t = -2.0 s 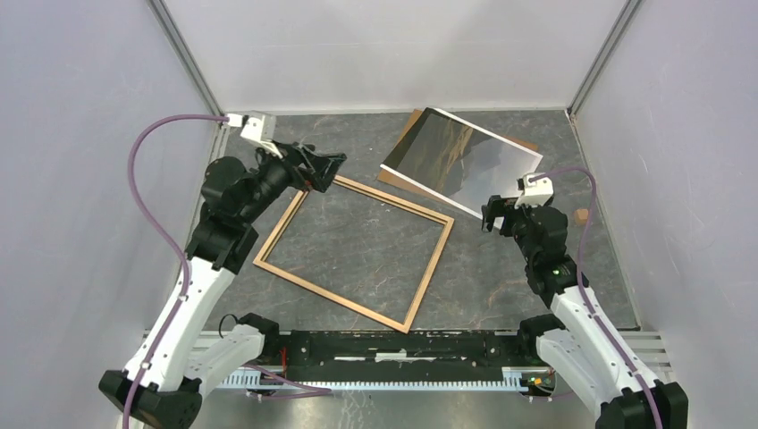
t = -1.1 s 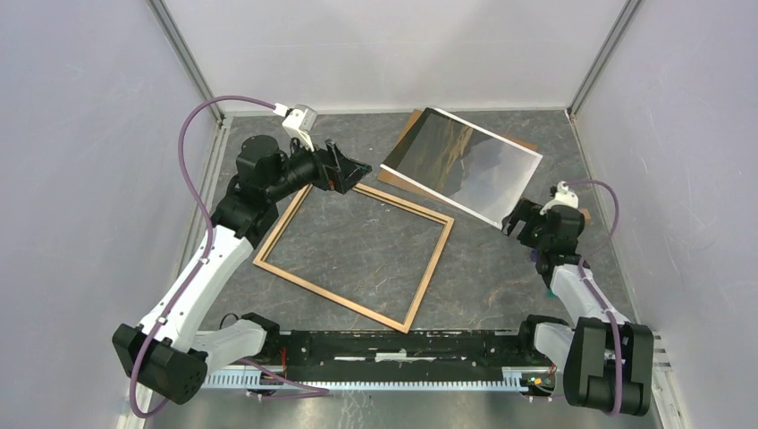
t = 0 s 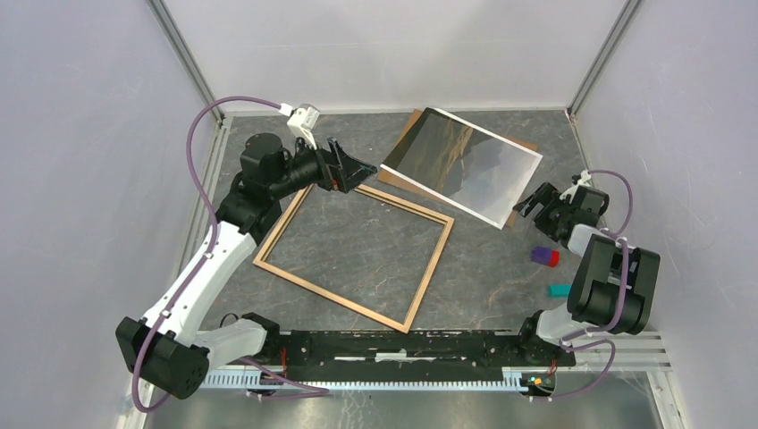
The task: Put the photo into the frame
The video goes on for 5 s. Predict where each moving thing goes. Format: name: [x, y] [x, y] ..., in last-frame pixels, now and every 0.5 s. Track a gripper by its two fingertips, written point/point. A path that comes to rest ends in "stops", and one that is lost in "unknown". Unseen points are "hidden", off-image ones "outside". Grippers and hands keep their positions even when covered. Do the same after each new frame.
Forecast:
clear glazing sheet: [462, 167] [462, 167] [462, 167] [462, 167] [462, 167] [462, 167] [462, 167] [463, 167] [466, 164] [464, 160] [430, 158]
robot's left gripper: [354, 162]/[375, 168] [354, 163]/[376, 168] [358, 167]/[380, 170] [406, 195]/[432, 195] [443, 175]/[468, 170] [442, 188]/[466, 179] [442, 188]/[465, 178] [444, 189]/[467, 179] [435, 186]/[459, 175] [344, 111]/[379, 111] [268, 139]/[306, 131]
robot's right gripper: [516, 207]/[536, 223] [512, 200]/[529, 214] [510, 202]/[521, 212] [511, 204]/[523, 216] [519, 199]/[531, 211] [522, 184]/[530, 196] [525, 174]/[527, 185] [511, 177]/[513, 184] [514, 182]/[514, 182] [522, 165]/[522, 165] [432, 133]/[432, 133]

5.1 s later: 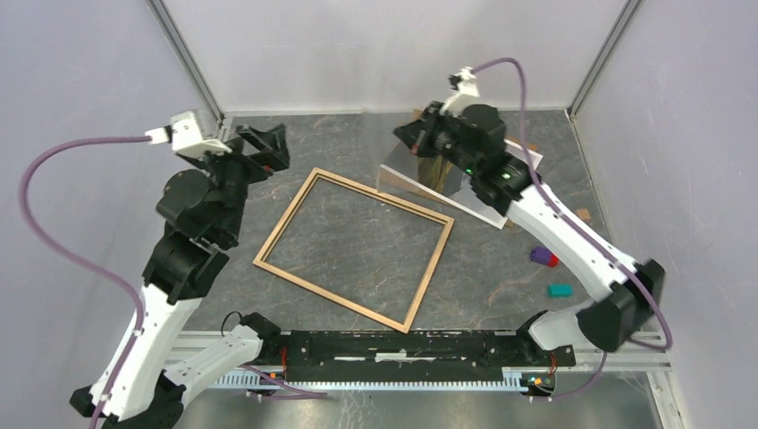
clear glazing sheet: [417, 158] [332, 172] [340, 193] [348, 215] [353, 232] [354, 241] [354, 244] stops
robot's left gripper: [245, 136]/[283, 124] [225, 137]/[262, 121] [231, 135]/[267, 120] [251, 133]/[284, 118] [254, 133]/[287, 118] [259, 133]/[292, 119] stops
robot's right gripper: [396, 129]/[396, 129] [349, 124]/[349, 124] [382, 206]/[382, 206] [393, 231]/[393, 231] [393, 243]/[393, 243] [396, 251]/[396, 251] [397, 255]/[397, 255] [395, 258]/[395, 258] [398, 263]/[398, 263] stops

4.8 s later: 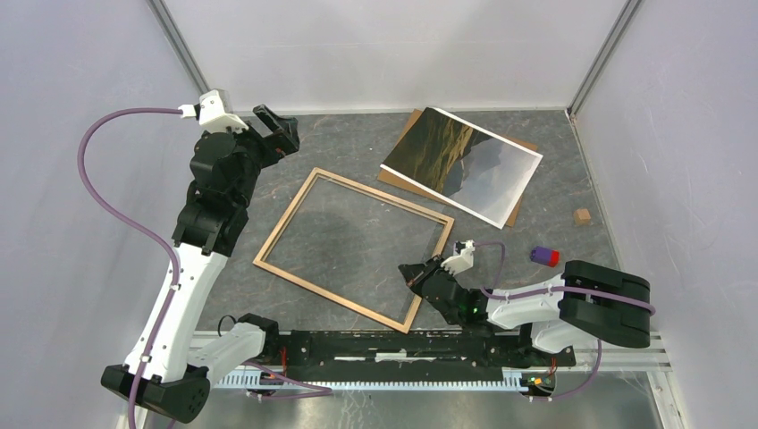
robot's left gripper: [260, 133]/[293, 119] [260, 133]/[293, 119] [260, 133]/[292, 119] [262, 133]/[294, 119] [262, 133]/[295, 119] [269, 133]/[300, 120] [286, 135]/[317, 124] [288, 136]/[319, 126] [290, 138]/[321, 128] stops
robot's right gripper: [401, 266]/[401, 266] [402, 267]/[402, 267] [400, 267]/[401, 269] [393, 266]/[409, 272] [394, 271]/[424, 271] [413, 268]/[444, 256] [441, 219]/[473, 215] [490, 220]/[509, 234] [488, 215]/[503, 229] [489, 202]/[501, 213] [490, 203]/[501, 215]

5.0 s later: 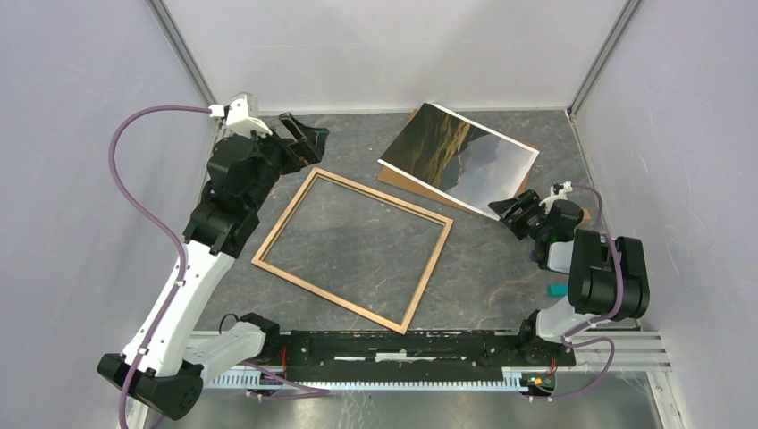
robot's left gripper: [294, 139]/[325, 129] [294, 139]/[325, 130] [295, 140]/[325, 130] [295, 141]/[326, 131] [296, 141]/[327, 131] [296, 141]/[327, 131] [296, 141]/[327, 131] [302, 140]/[332, 130] [395, 168]/[422, 163] [436, 161]/[458, 151] [434, 169]/[454, 154]
robot's right gripper: [491, 204]/[501, 216] [499, 202]/[502, 209] [491, 199]/[494, 208] [487, 203]/[497, 213] [467, 173]/[492, 175] [452, 185]/[477, 184] [464, 212]/[491, 212] [471, 229]/[498, 230] [483, 213]/[508, 221] [483, 220]/[498, 234] [485, 214]/[495, 228]

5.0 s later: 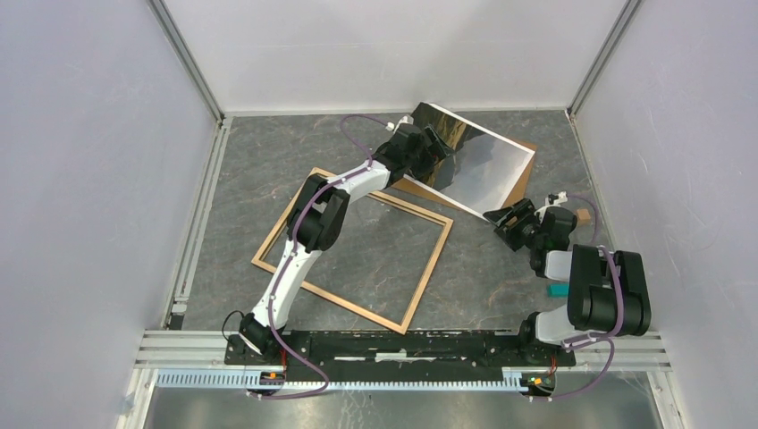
landscape photo with white back: [455, 161] [455, 161] [455, 161] [455, 161] [455, 160] [455, 159] [459, 155] [479, 141] [456, 134] [368, 179] [359, 234]
robot's left gripper: [434, 169]/[454, 154] [434, 169]/[454, 154] [434, 169]/[454, 154] [434, 169]/[454, 154] [434, 169]/[454, 154] [434, 169]/[454, 154] [430, 171]/[452, 158] [378, 100]/[410, 94] [272, 147]/[310, 140] [176, 163]/[206, 142] [204, 154]/[239, 136]
robot's right gripper: [485, 214]/[495, 228] [487, 202]/[492, 215] [488, 206]/[493, 220] [487, 208]/[492, 220] [487, 196]/[491, 208] [488, 184]/[491, 194] [494, 177]/[494, 177] [522, 152]/[522, 152] [474, 120]/[474, 120] [373, 215]/[373, 215] [411, 269]/[406, 260]

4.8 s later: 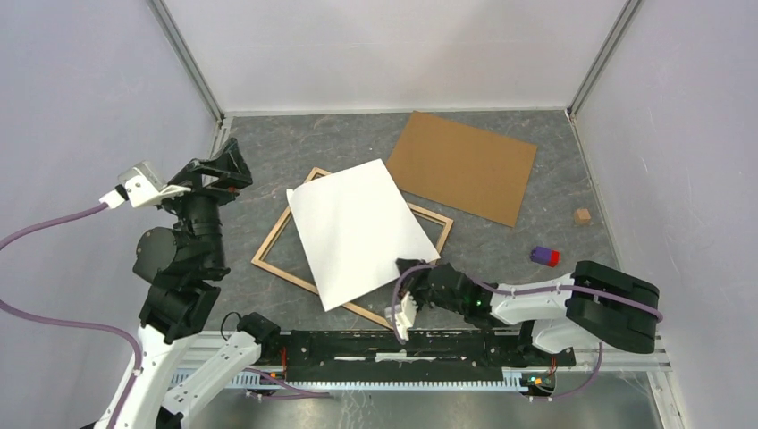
landscape photo with white back: [359, 233] [360, 235] [360, 235] [360, 234] [360, 234] [358, 233] [349, 226] [340, 220] [339, 219] [346, 233] [356, 255]
robot's left gripper: [200, 156]/[234, 137] [212, 151]/[247, 134] [226, 147]/[262, 132] [238, 146]/[275, 134] [244, 145]/[281, 135] [245, 144]/[282, 135] [245, 144]/[282, 135] [249, 143]/[286, 134] [252, 143]/[289, 134] [251, 143]/[288, 134] [260, 142]/[296, 133]
robot's right gripper: [396, 263]/[395, 262] [421, 265]/[423, 238] [411, 281]/[435, 257] [436, 255]/[460, 262] [428, 263]/[441, 269] [425, 252]/[434, 259] [418, 239]/[427, 246] [404, 227]/[410, 230] [410, 225]/[410, 225] [420, 229]/[420, 229] [438, 238]/[438, 238]

